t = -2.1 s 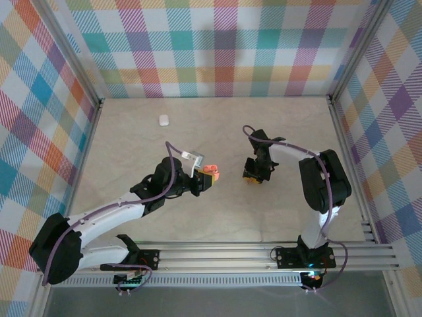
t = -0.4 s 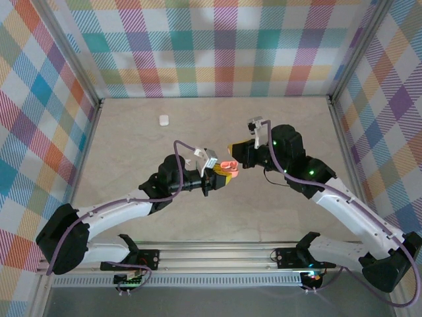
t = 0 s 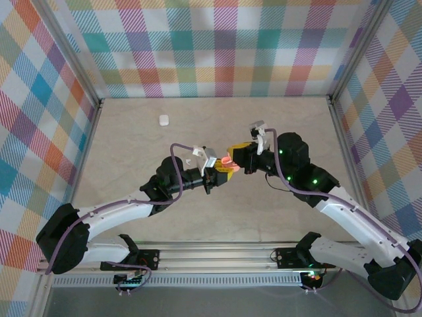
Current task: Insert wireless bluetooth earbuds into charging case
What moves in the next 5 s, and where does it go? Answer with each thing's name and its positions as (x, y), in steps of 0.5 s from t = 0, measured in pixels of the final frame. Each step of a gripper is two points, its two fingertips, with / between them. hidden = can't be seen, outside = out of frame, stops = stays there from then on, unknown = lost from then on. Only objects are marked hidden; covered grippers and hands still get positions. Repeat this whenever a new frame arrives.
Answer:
robot's right gripper: (230, 148)/(232, 146) (229, 149)/(231, 148) (229, 152)/(231, 151) (228, 152)/(230, 151) (227, 152)/(229, 150) (225, 154)/(228, 150) stops

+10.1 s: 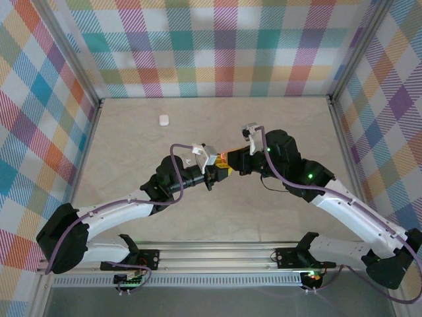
pink charging case: (229, 157) (228, 156) (226, 155) (225, 154) (224, 153) (224, 153) (224, 153) (224, 152) (227, 157) (231, 165) (230, 166)
robot's right gripper: (225, 153)/(229, 151) (225, 153)/(229, 152) (225, 153)/(229, 151) (224, 153)/(228, 152) (223, 152)/(226, 151) (222, 153)/(225, 153) (220, 155)/(225, 154) (221, 153)/(229, 151) (223, 143)/(233, 139) (230, 147)/(235, 146) (227, 155)/(231, 153)

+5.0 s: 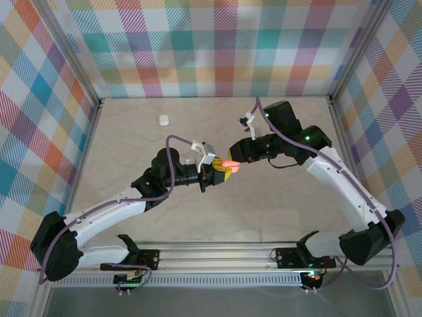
pink charging case: (230, 166) (227, 160) (223, 150) (223, 147) (222, 146) (222, 144) (222, 140) stops
robot's left gripper: (229, 163)/(230, 167) (226, 158)/(227, 161) (221, 150)/(222, 152) (222, 146)/(223, 149) (222, 144)/(224, 149) (184, 137)/(202, 147) (149, 158)/(175, 159) (146, 165)/(171, 162) (150, 152)/(174, 149) (161, 122)/(178, 119) (151, 122)/(164, 118)
robot's right gripper: (227, 154)/(231, 153) (235, 157)/(238, 155) (230, 157)/(235, 154) (228, 153)/(229, 151) (226, 151)/(227, 150) (229, 149)/(231, 148) (220, 139)/(222, 140) (224, 139)/(226, 140) (226, 141)/(233, 144) (232, 131)/(240, 134) (236, 136)/(245, 139)

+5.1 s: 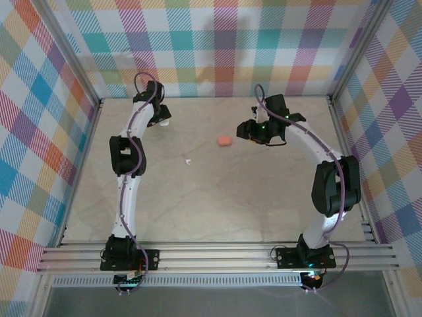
white charging case: (164, 120) (164, 121) (169, 126) (192, 143) (214, 153) (219, 153) (219, 153) (219, 147) (219, 141) (222, 133) (222, 132)
robot's left gripper: (152, 122)/(165, 118) (159, 123)/(167, 120) (164, 128)/(170, 126) (187, 143)/(194, 144) (207, 154)/(213, 159) (212, 153)/(217, 159) (214, 154)/(219, 159) (210, 148)/(219, 158) (201, 135)/(209, 138) (214, 133)/(217, 134) (224, 133)/(225, 134)
robot's right gripper: (237, 134)/(245, 136) (238, 133)/(246, 135) (239, 134)/(247, 136) (239, 139)/(246, 143) (233, 142)/(238, 147) (226, 151)/(231, 156) (221, 154)/(223, 157) (221, 152)/(222, 154) (224, 142)/(224, 142) (226, 136)/(226, 136) (227, 133)/(227, 133)

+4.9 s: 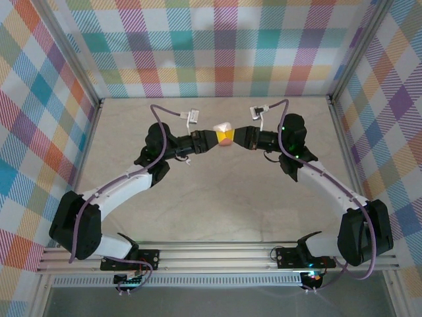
white charging case: (223, 131) (219, 135) (216, 149) (216, 158) (217, 156) (218, 153) (217, 154) (216, 154) (215, 154) (213, 154) (210, 151)
robot's left gripper: (223, 134)/(225, 134) (218, 137)/(220, 138) (213, 150)/(214, 154) (213, 159)/(213, 163) (214, 158)/(215, 162) (211, 150)/(213, 160) (213, 153)/(213, 156) (215, 152)/(215, 156) (214, 153)/(214, 156) (212, 156)/(212, 159) (207, 152)/(208, 155)
robot's right gripper: (226, 134)/(226, 134) (227, 139)/(230, 137) (232, 146)/(232, 136) (219, 164)/(220, 149) (218, 159)/(218, 154) (220, 153)/(221, 150) (220, 156)/(220, 153) (218, 157)/(218, 153) (218, 153)/(221, 145) (222, 143)/(228, 137) (225, 141)/(232, 136)

